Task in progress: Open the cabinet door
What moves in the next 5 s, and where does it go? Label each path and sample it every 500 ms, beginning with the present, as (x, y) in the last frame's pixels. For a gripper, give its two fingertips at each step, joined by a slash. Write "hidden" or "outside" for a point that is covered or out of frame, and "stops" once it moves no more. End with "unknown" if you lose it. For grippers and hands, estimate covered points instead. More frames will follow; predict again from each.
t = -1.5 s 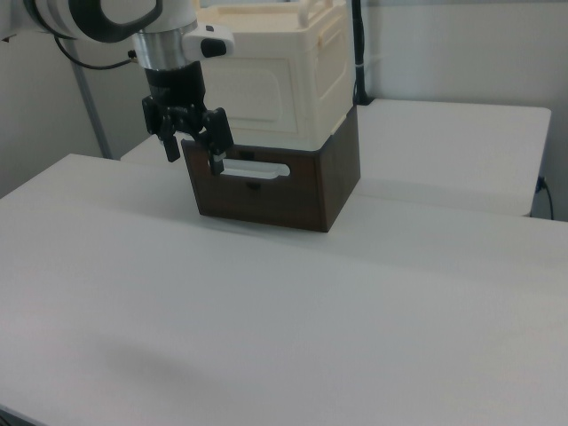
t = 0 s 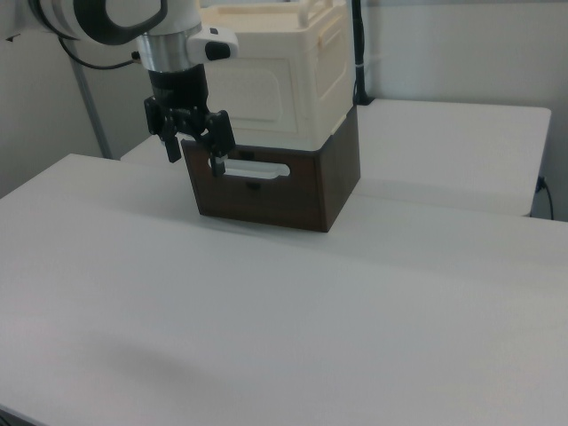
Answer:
cream cabinet door with orange handle: (236, 93) (236, 93) (236, 93) (236, 93) (236, 93) (236, 93) (236, 93) (236, 93) (234, 97) (232, 102) (231, 108)
gripper: (219, 174)/(179, 161) (218, 174)/(178, 163) (190, 134)/(153, 130) (184, 96)/(151, 93) (197, 91)/(168, 89) (199, 86)/(175, 85) (191, 87)/(178, 86) (189, 87)/(183, 87) (188, 89)/(183, 89) (177, 103)/(170, 102) (194, 136)/(160, 135)

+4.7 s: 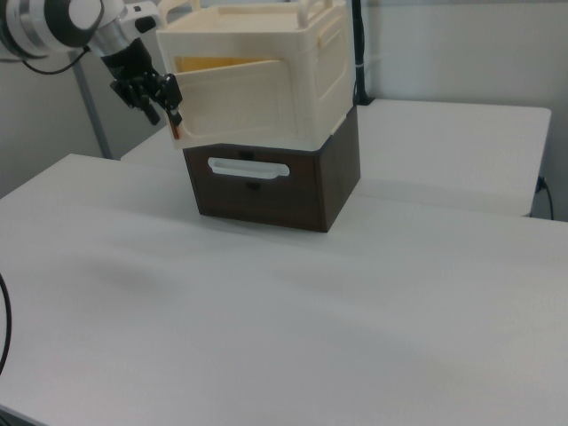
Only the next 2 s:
cream cabinet door with orange handle: (231, 104) (231, 111) (234, 114) stops
gripper: (178, 121)/(160, 120) (205, 153)/(167, 152) (197, 170)/(157, 166) (204, 171)/(164, 165) (210, 167)/(170, 161)

